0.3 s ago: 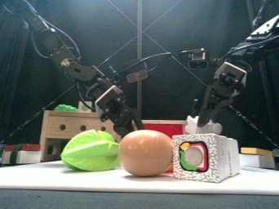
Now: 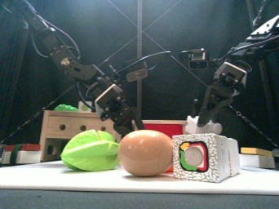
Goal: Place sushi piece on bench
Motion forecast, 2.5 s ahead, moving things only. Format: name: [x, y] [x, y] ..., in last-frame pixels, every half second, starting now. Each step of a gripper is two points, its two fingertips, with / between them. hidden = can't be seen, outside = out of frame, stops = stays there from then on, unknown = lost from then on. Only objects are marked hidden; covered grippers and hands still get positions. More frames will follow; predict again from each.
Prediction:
white sushi piece with green centre: hidden hidden [121, 94] [106, 95] [107, 103] [106, 107]
left gripper: [138, 147]/[145, 141] [128, 118]/[133, 114] [116, 94]/[119, 92] [101, 95]/[104, 93] [102, 103]/[105, 100] [100, 105]/[104, 102]

